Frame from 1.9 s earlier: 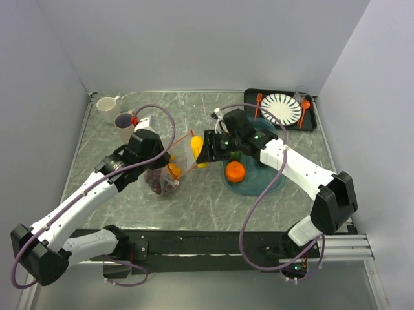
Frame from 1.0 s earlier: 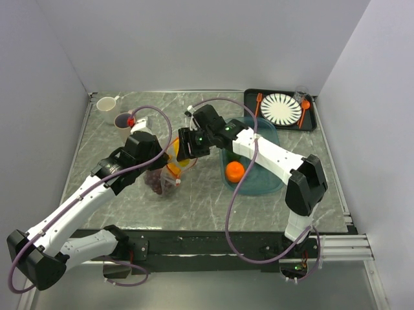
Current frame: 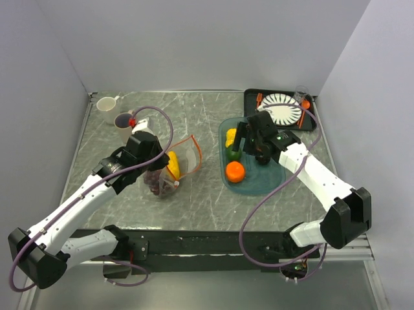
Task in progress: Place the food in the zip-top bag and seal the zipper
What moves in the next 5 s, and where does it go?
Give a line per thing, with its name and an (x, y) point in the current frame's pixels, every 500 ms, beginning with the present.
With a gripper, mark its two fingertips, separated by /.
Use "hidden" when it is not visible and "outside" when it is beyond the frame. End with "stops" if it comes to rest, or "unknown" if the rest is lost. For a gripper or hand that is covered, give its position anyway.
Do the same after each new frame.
orange: (235, 172) (235, 172) (235, 172) (235, 172) (237, 172) (237, 171) (235, 171) (235, 170) (230, 168) (235, 167) (227, 156)
yellow pear: (232, 137) (232, 137) (232, 137) (232, 137) (232, 137) (232, 137) (232, 137) (233, 137) (241, 137) stops
robot's right gripper: (234, 148)/(255, 152) (234, 162)/(253, 169) (228, 166)/(245, 174) (232, 167)/(249, 176) (231, 173)/(242, 180) (234, 168)/(251, 175) (234, 166)/(250, 172) (228, 167)/(243, 173) (231, 167)/(240, 171) (236, 166)/(245, 169) (235, 156)/(243, 160)

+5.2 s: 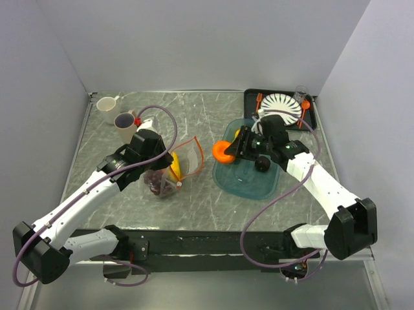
orange: (224, 152) (195, 155) (188, 163) (188, 167) stops
yellow pear: (241, 137) hidden hidden (241, 137) (240, 137) (236, 140) (234, 143) stops
robot's right gripper: (225, 152)/(233, 155) (195, 155)/(203, 156) (188, 155)/(204, 154) (229, 158)/(247, 162) (252, 170)/(269, 177) (259, 170)/(277, 177) (255, 161)/(273, 167) (255, 161)/(271, 167) (254, 159)/(270, 164) (255, 159)/(269, 163) (254, 158)/(267, 162)

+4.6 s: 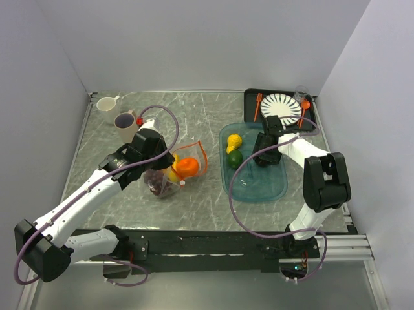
dark round plum: (262, 160) (260, 158) (248, 157) (230, 156) (203, 159) (184, 164) (176, 167) (174, 172) stops
robot's right gripper: (256, 159)/(269, 163) (253, 158)/(266, 162) (248, 155)/(262, 159) (222, 160)/(235, 162) (193, 159)/(205, 159) (176, 167)/(188, 166) (171, 166)/(187, 164) (195, 154)/(213, 154) (223, 149)/(243, 153) (231, 156)/(250, 160) (231, 157)/(248, 162)

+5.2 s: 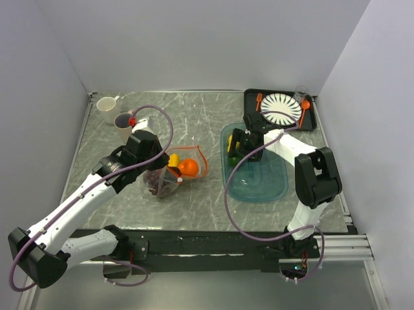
green avocado: (235, 159) (234, 159) (234, 159) (235, 161) (234, 156) (232, 154) (214, 159) (199, 162) (188, 158) (180, 159) (176, 160)
robot's right gripper: (230, 156)/(247, 160) (228, 157)/(243, 160) (228, 157)/(240, 161) (229, 160)/(241, 163) (229, 154)/(242, 158) (227, 152)/(239, 156) (209, 159)/(221, 161) (193, 163)/(205, 164) (183, 160)/(195, 160) (171, 161)/(183, 161) (170, 160)/(187, 160)

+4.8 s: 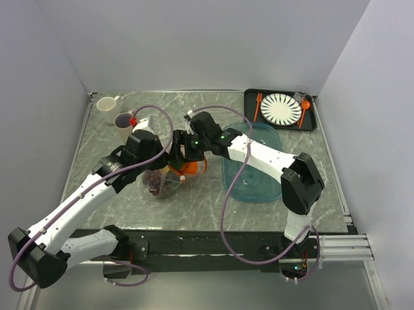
yellow pear: hidden hidden (235, 143) (235, 143) (235, 143) (235, 143) (235, 144) (235, 144) (235, 144) (236, 145) (238, 152)
robot's right gripper: (167, 161)/(183, 161) (178, 153)/(196, 154) (216, 132)/(236, 137) (240, 133)/(259, 140) (231, 134)/(249, 141) (229, 138)/(246, 145) (230, 140)/(244, 146) (229, 145)/(243, 151) (231, 136)/(246, 143) (233, 140)/(244, 145) (233, 147)/(245, 151)

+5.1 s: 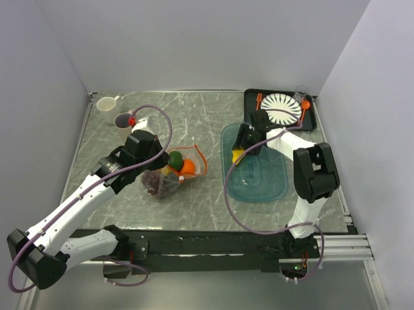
yellow pear: (239, 154) (241, 159) (243, 164) (245, 169) (244, 171) (243, 172) (240, 159) (210, 153) (188, 160) (182, 167) (177, 174)
robot's right gripper: (234, 149)/(246, 153) (236, 152)/(247, 156) (237, 158)/(249, 162) (238, 163)/(256, 168) (236, 164)/(255, 169) (238, 168)/(250, 171) (237, 156)/(249, 160) (204, 148)/(215, 151) (185, 154)/(197, 156) (176, 164)/(189, 164) (170, 168)/(188, 166)

